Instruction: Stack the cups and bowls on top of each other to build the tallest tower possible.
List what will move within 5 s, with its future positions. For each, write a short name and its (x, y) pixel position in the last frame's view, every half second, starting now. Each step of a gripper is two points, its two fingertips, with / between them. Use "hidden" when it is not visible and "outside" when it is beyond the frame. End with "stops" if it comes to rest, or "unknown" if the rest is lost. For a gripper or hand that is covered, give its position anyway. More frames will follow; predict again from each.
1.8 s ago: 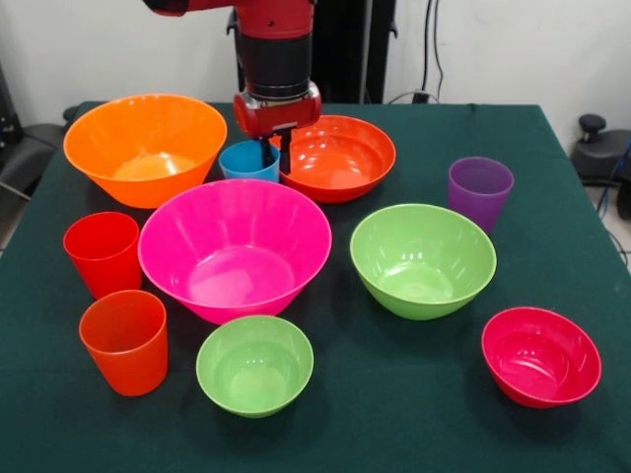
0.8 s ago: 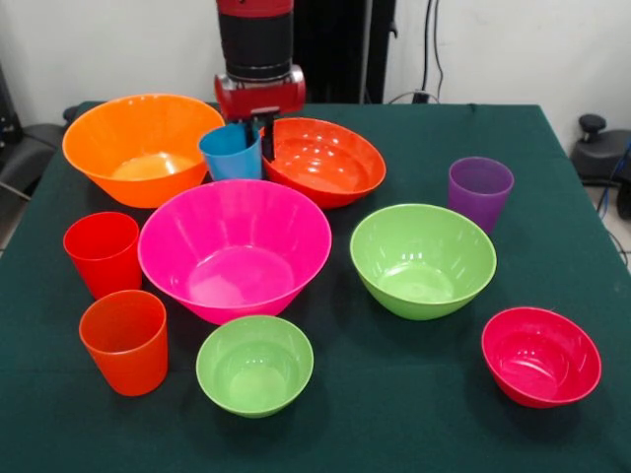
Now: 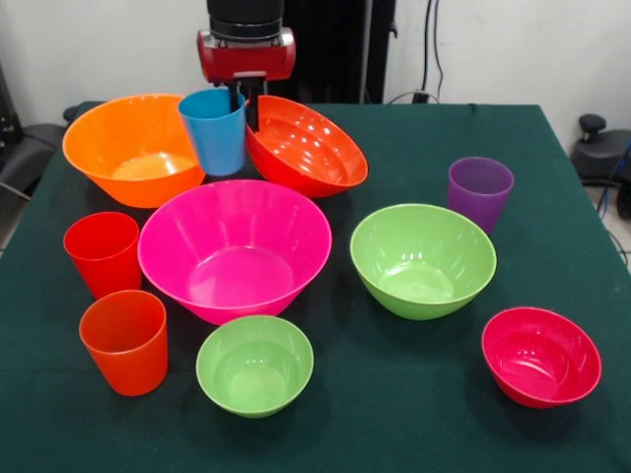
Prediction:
blue cup: (214, 130) (220, 132) (224, 143) (222, 165) hidden hidden hidden hidden (187, 181) (191, 171) (195, 155)
shallow red-orange bowl: (306, 146) (312, 149) (311, 157) (310, 166) stops
large pink bowl: (235, 250) (235, 250) (230, 240) (211, 213) (215, 194) (213, 194) (212, 194) (206, 197) (188, 213) (184, 239) (181, 254)
large orange bowl: (144, 150) (144, 150) (144, 150) (140, 148) (139, 147) (139, 147) (139, 147) (136, 143) (132, 137) stops
red cup: (104, 256) (104, 256) (104, 256) (104, 256) (104, 256) (104, 256) (104, 256) (103, 256) (95, 257) (71, 263) (44, 275)
gripper: (251, 134)/(251, 134) (256, 135)/(256, 135) (260, 146)/(260, 146) (255, 170)/(255, 170) (276, 173)/(247, 179) (279, 174)/(251, 180) (263, 171)/(233, 176) (232, 165)/(204, 167) (221, 166)/(221, 166) (225, 162)/(225, 162) (227, 137)/(227, 137)

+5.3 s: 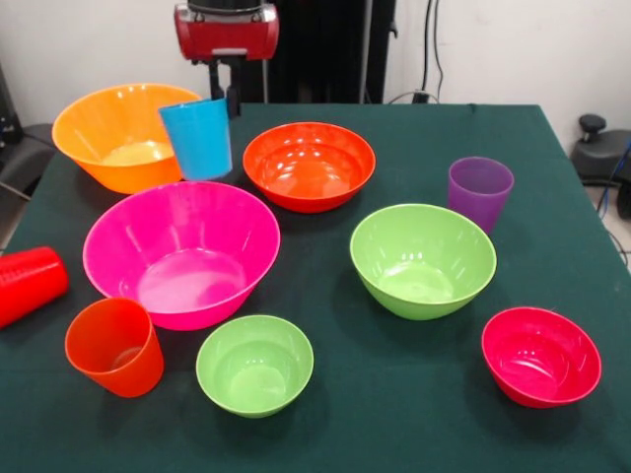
blue cup: (198, 138) (216, 115) (271, 106) (311, 111) (352, 121) (360, 124) (343, 125) (317, 123) (313, 128) (315, 133) (308, 134)
red cup: (24, 286) (13, 267) (4, 235) (3, 225) hidden hidden hidden hidden hidden hidden hidden
gripper: (232, 119)/(232, 119) (250, 95)/(250, 95) (293, 85)/(293, 85) (355, 88)/(355, 88) (374, 98)/(374, 98) (386, 102)/(386, 102) (363, 103)/(363, 103) (344, 103)/(344, 103) (336, 106)/(336, 106) (338, 116)/(338, 116) (329, 115)/(329, 115)

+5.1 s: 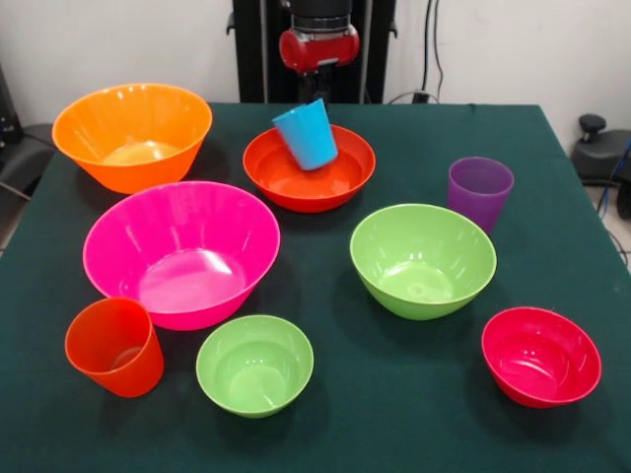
blue cup: (307, 134) (286, 139) (282, 146) (285, 143) (288, 147) (280, 154) (273, 160) (281, 163) stops
gripper: (326, 115)/(326, 115) (308, 118)/(308, 118) (321, 116)/(299, 120) (327, 117)/(302, 121) (330, 119)/(305, 124) (306, 122)/(279, 127) (283, 123)/(254, 126) (296, 126)/(268, 130) (304, 131)/(277, 135) (306, 133)/(276, 137) (315, 107)/(283, 111)

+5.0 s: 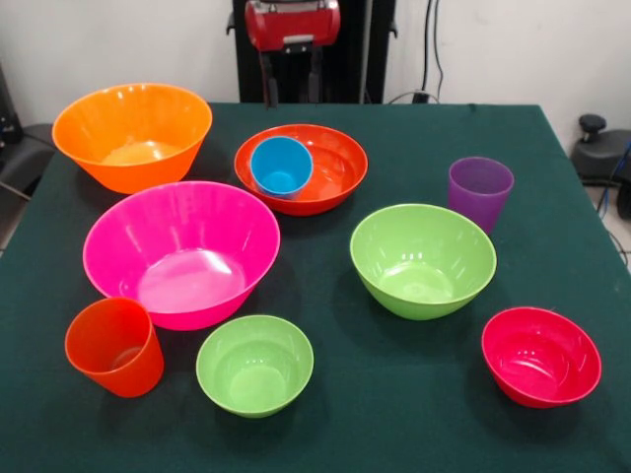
gripper: (317, 101)/(285, 105) (323, 57)/(289, 61) (334, 64)/(300, 69) (359, 104)/(328, 110) (354, 125)/(324, 131) (337, 127)/(307, 132) (325, 131)/(294, 135) (322, 132)/(290, 136) (321, 137)/(287, 141) (328, 154)/(295, 157) (322, 163)/(291, 167)

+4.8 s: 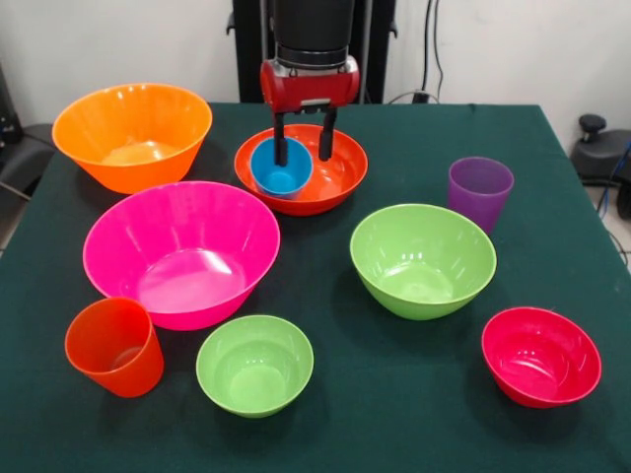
blue cup: (281, 168) (281, 168) (264, 174) (257, 173) (247, 158) (240, 128) (279, 131) (307, 138) (306, 140) (301, 138) (289, 142)
shallow red-orange bowl: (301, 169) (301, 169) (274, 179) (274, 179) (274, 179) (274, 179) (274, 179) (274, 179) (296, 174) (295, 172) (294, 183)
gripper: (325, 160)/(293, 164) (316, 165)/(286, 169) (297, 170)/(297, 170) (293, 168)/(293, 168) (280, 156)/(280, 156) (275, 122)/(275, 122) (315, 121)/(315, 121) (339, 125)/(339, 125) (335, 128)/(335, 128) (328, 128)/(328, 128) (319, 129)/(319, 129)

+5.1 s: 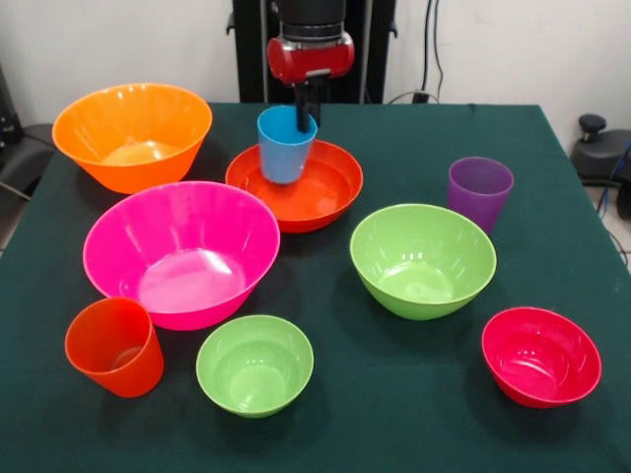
blue cup: (286, 143) (272, 139) (277, 139) (283, 140) (292, 140) (295, 140) (290, 144) (291, 156) stops
gripper: (316, 129)/(316, 129) (305, 125)/(305, 125) (311, 125)/(311, 125) (316, 125)/(316, 125) (331, 127)/(331, 127) (327, 127)/(327, 127) (322, 129)/(322, 129) (332, 127)/(306, 131) (331, 127)/(304, 131) (321, 126)/(291, 129) (324, 123)/(292, 127)

